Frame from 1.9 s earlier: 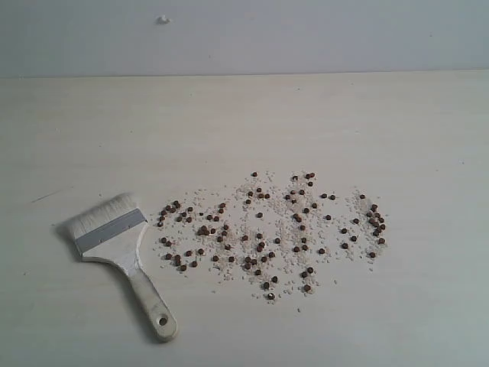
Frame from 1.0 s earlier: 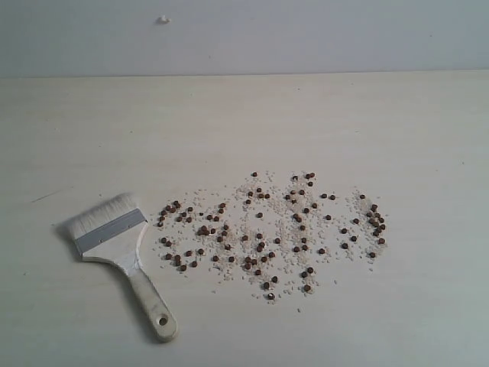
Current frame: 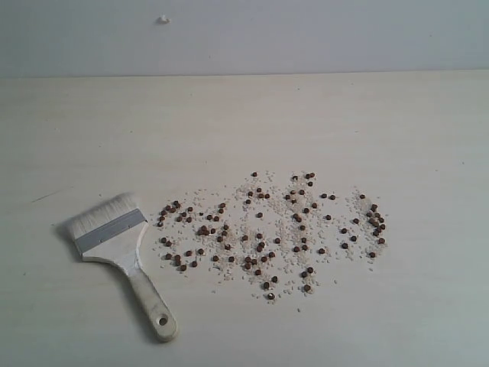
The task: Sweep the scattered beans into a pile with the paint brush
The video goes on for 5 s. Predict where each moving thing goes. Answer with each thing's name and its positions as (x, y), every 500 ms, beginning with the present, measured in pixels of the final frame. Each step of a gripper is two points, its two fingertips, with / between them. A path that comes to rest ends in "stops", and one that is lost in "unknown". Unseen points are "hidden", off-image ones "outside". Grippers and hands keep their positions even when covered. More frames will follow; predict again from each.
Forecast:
robot's right gripper: outside outside outside outside outside outside outside (351, 96)/(351, 95) (246, 146)/(246, 146) (219, 124)/(219, 124) (232, 155)/(232, 155)

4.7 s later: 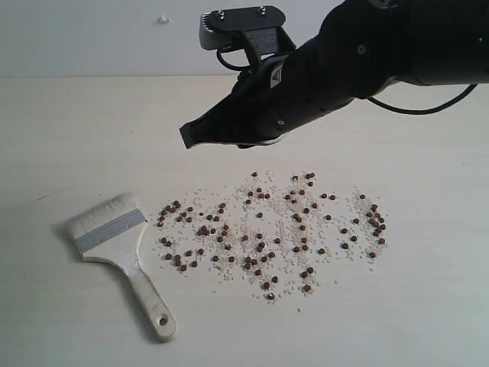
robot's right gripper: (222, 135)/(222, 135) (240, 178)/(240, 178) (244, 207)/(244, 207) (234, 210)/(248, 204) (144, 243)/(171, 221) (110, 269)/(144, 241) (117, 286)/(152, 260) (117, 284)/(151, 257) (116, 282)/(151, 257) (120, 282)/(154, 257) (116, 278)/(149, 251)

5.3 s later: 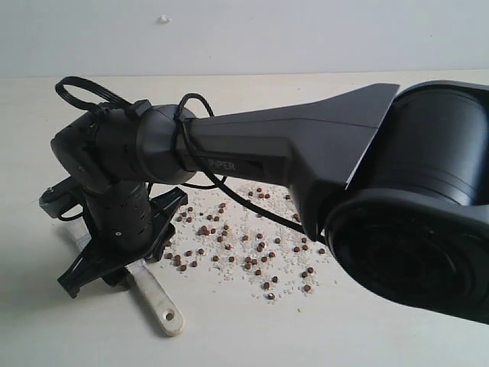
white paint brush: (125, 258) (127, 259) (146, 247) (194, 228) (242, 210) (265, 196) (276, 175) (279, 165) (271, 166) (261, 165) (259, 166)
robot's left gripper: outside outside outside outside outside outside outside (22, 2)/(32, 18) (150, 68)/(142, 115) (203, 117)/(186, 158) (210, 124)/(190, 167)
robot's right gripper: (122, 285)/(154, 258) (130, 279)/(149, 262) (144, 259)/(162, 239) (120, 200)/(142, 180) (226, 209)/(243, 188) (275, 213)/(291, 190) (280, 188)/(296, 168) (307, 179)/(322, 163) (265, 179)/(279, 170) (263, 181)/(278, 173) (260, 179)/(275, 171)

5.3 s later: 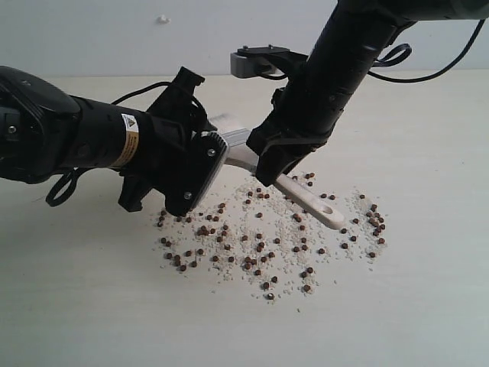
white paint brush: (258, 167) (258, 167) (259, 168) (260, 169) (258, 170) (255, 170) (250, 162) (239, 136) (226, 95) (212, 53) (180, 41)
robot's left gripper: (218, 126)/(198, 167) (223, 125)/(207, 158) (229, 129)/(213, 162) (230, 134)/(215, 163) (219, 138)/(214, 148) (217, 138)/(211, 148) (208, 134)/(203, 144) (198, 117)/(198, 129) (190, 94)/(196, 105) (202, 80)/(211, 89) (176, 83)/(185, 90)
robot's right gripper: (260, 180)/(275, 173) (260, 181)/(275, 173) (261, 182)/(276, 174) (261, 183)/(276, 175) (260, 180)/(273, 174) (255, 183)/(278, 172) (295, 116)/(318, 97) outside outside outside (459, 18)/outside

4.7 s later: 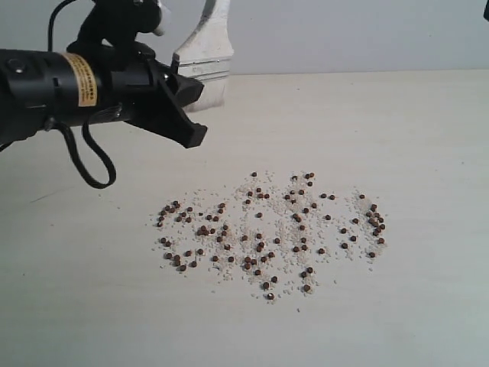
white paint brush: (207, 37) (161, 44) (155, 73) (164, 111) (161, 92) (166, 86) (158, 91) (158, 99) (160, 107) stops
robot's left gripper: (193, 79)/(203, 86) (169, 89)/(176, 95) (164, 168)/(167, 177) (166, 185)/(168, 195) (162, 148)/(163, 157) (165, 132)/(167, 141) (160, 133)/(162, 140) (159, 155)/(161, 161) stops
robot's right gripper: outside (433, 42)/(468, 36) (411, 32)/(411, 32) outside (373, 22)/(373, 22) (319, 67)/(319, 67) (257, 84)/(257, 84) (215, 43)/(216, 42) (189, 54)/(198, 41) (181, 34)/(192, 26) (160, 52)/(171, 41)

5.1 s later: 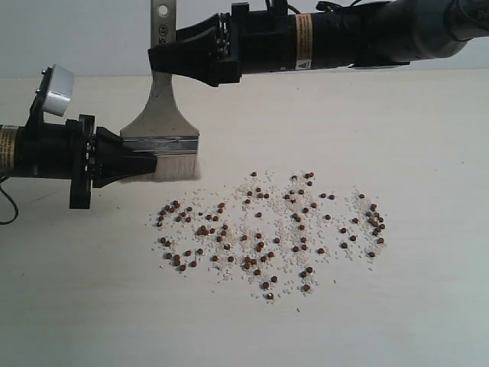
white paint brush: (160, 107) (160, 107) (160, 107) (160, 107) (167, 108) (249, 74) (347, 65) (424, 88) (475, 126) (479, 157) (468, 161)
robot's left gripper: (159, 157)/(161, 164) (159, 156)/(161, 164) (159, 156)/(161, 164) (159, 156)/(161, 164) (158, 145)/(162, 165) (142, 135)/(145, 142) (128, 104)/(128, 104) (78, 115)/(79, 115) (8, 178)/(8, 178) outside outside
robot's right gripper: (149, 57)/(159, 44) (131, 35)/(144, 23) (121, 29)/(137, 20) (130, 21)/(136, 17) (132, 25)/(135, 23) outside outside outside outside outside outside

